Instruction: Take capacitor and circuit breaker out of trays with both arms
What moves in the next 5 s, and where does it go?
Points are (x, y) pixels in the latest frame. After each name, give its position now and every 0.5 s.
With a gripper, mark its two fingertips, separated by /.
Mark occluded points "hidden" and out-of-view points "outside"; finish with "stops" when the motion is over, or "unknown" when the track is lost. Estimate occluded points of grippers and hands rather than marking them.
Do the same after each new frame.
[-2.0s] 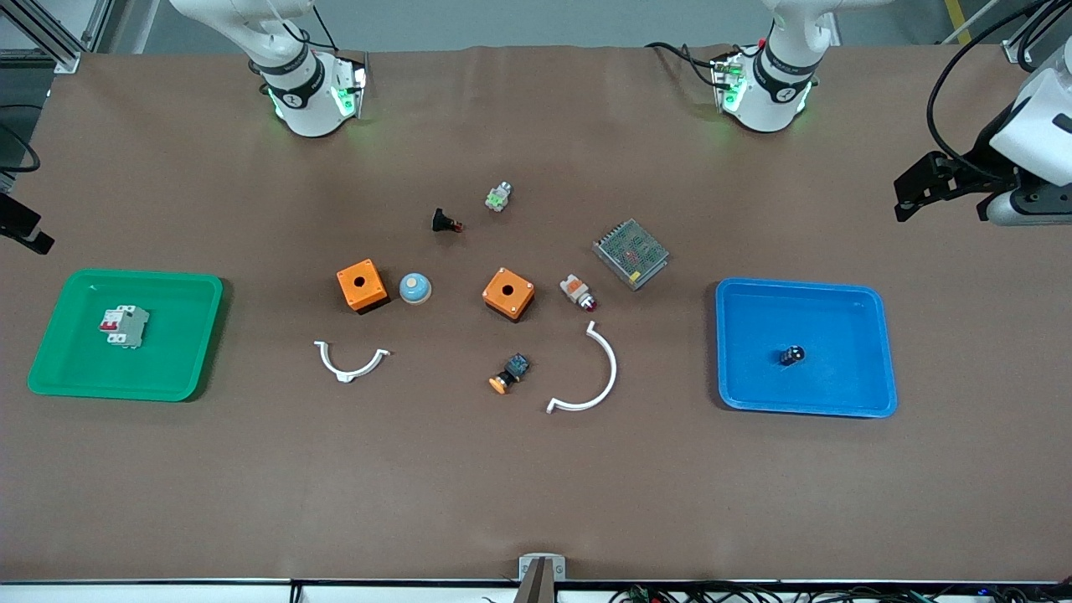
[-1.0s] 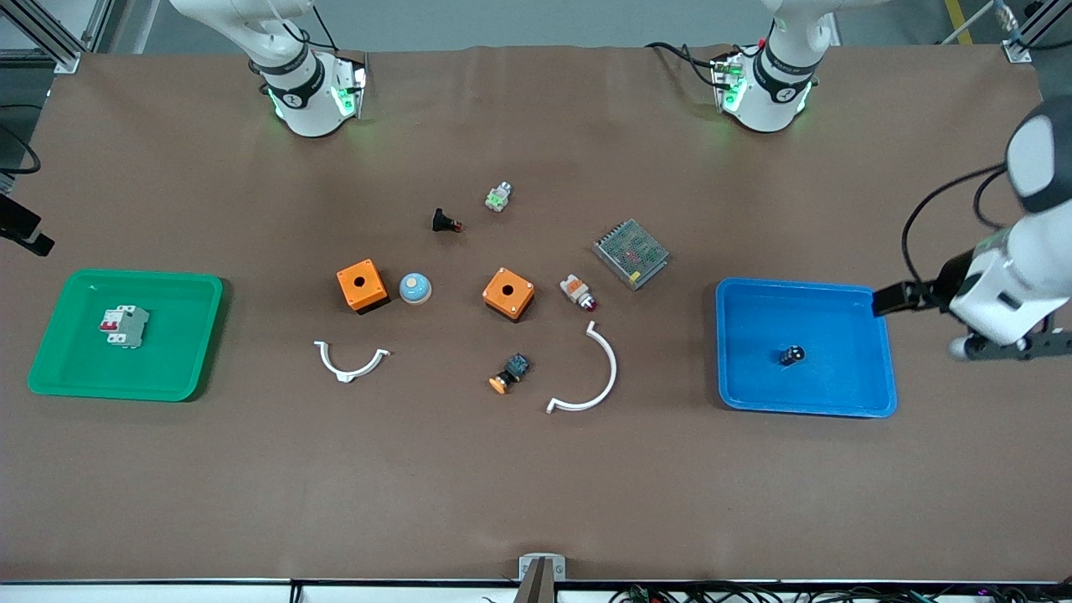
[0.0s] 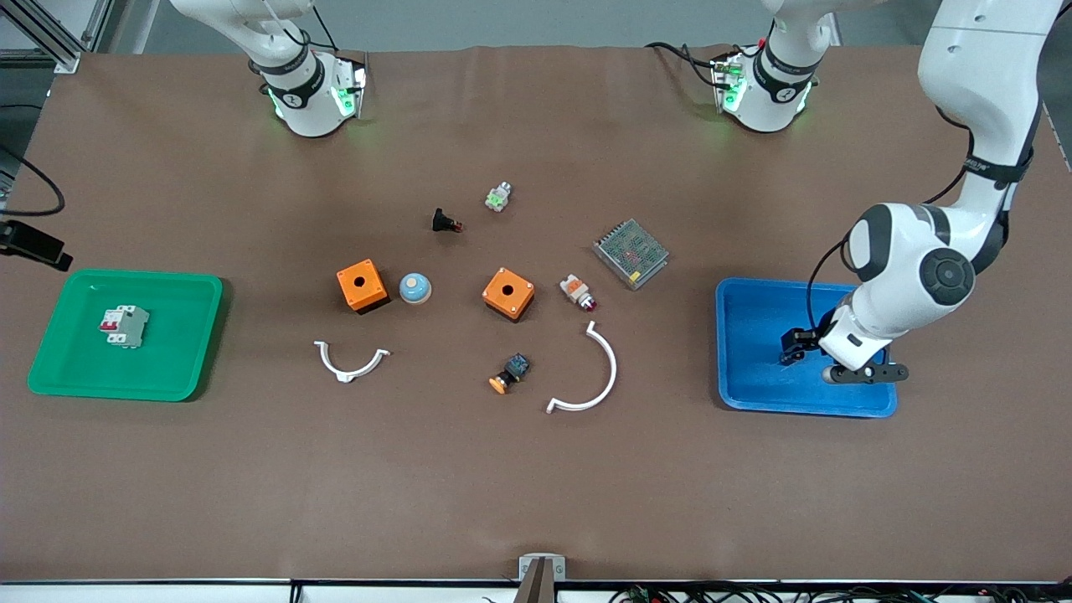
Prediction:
small black capacitor: (792, 355) (792, 355) (792, 355) (789, 354) (741, 341) (689, 327) (621, 301) (593, 295) (590, 313) (565, 340) (559, 353)
white and red circuit breaker: (124, 325) (124, 325) (124, 325) (124, 325) (124, 325) (124, 325) (124, 325) (109, 312) (183, 303) (268, 313) (340, 332)
robot's left gripper: (789, 351)/(823, 350) (780, 356)/(810, 355) (780, 355)/(807, 354) (784, 356)/(800, 355) (773, 358)/(789, 357) (706, 341)/(723, 339) (630, 309)/(645, 305) (602, 301)/(616, 296) (594, 321)/(610, 316) (568, 351)/(583, 348) (560, 362)/(582, 358)
robot's right gripper: outside/(65, 264) outside/(48, 292) (28, 315)/(78, 317) (75, 318)/(120, 319) (93, 317)/(135, 319) (106, 319)/(128, 319) (107, 319)/(126, 320) (91, 305)/(110, 304) (160, 297)/(181, 296) (254, 304)/(274, 305) (330, 323)/(350, 326)

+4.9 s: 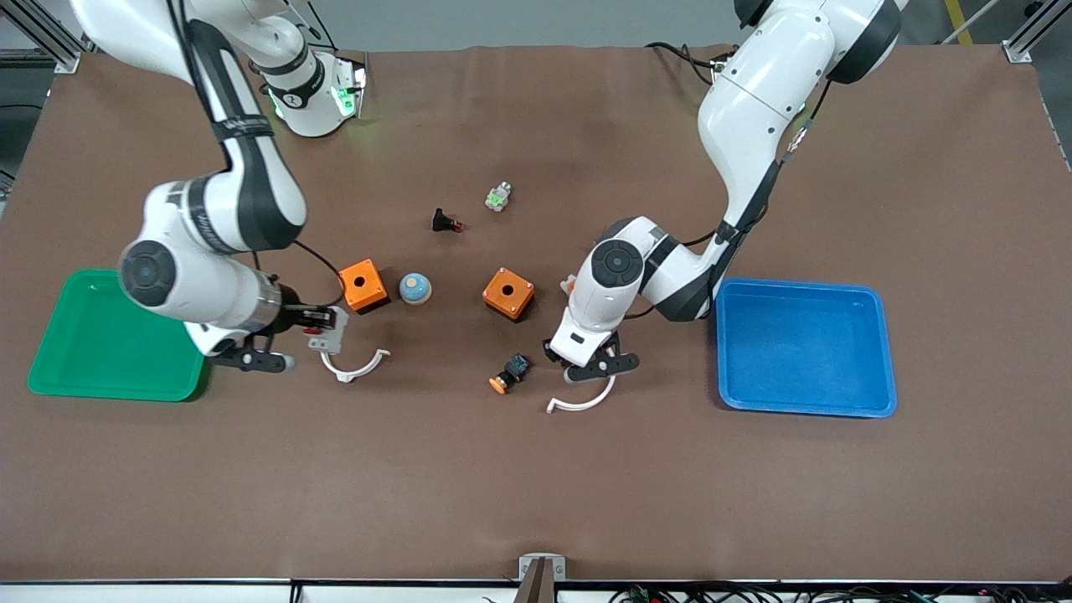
white and red circuit breaker: (328, 330) (381, 340) (403, 337) (415, 335) (424, 333) stops
robot's left gripper: (563, 361)/(580, 357) (584, 369)/(631, 357) (719, 349)/(780, 334) (856, 287)/(931, 280) (898, 227)/(973, 223) (902, 209)/(974, 204) (896, 208)/(967, 204) stops
robot's right gripper: (312, 321)/(332, 323) (370, 328)/(388, 332) (397, 325)/(414, 330) (415, 323)/(432, 327) (414, 325)/(432, 328) (407, 324)/(435, 330) (349, 275)/(397, 284) (231, 226)/(286, 236) (110, 217)/(167, 225) (48, 212)/(109, 222) (13, 214)/(79, 222)

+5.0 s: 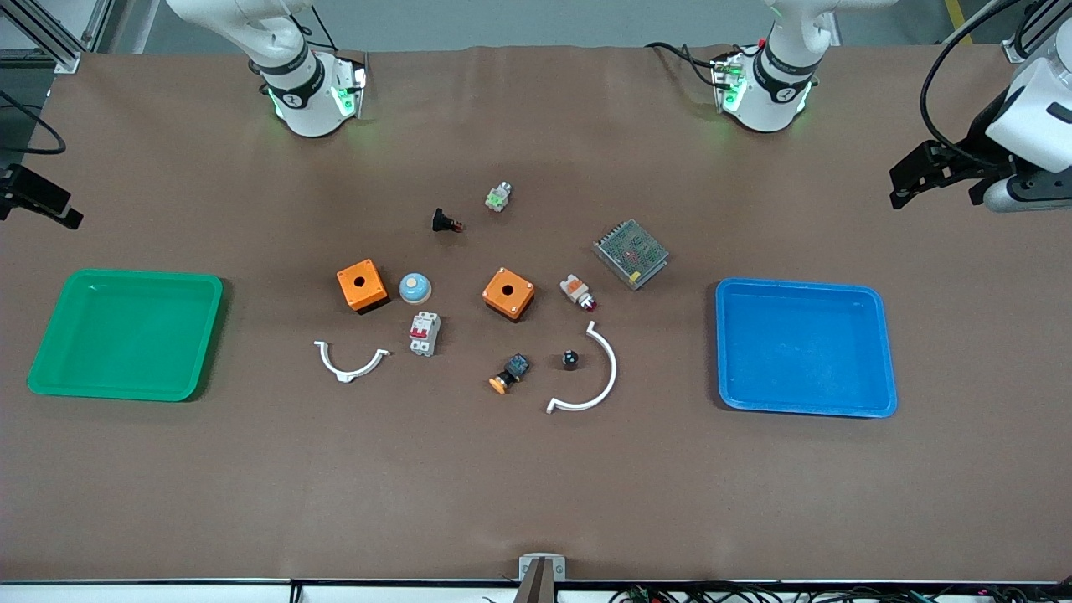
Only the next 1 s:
robot's right gripper: (11, 214)/(77, 223) outside/(42, 228) (1, 223)/(65, 231)

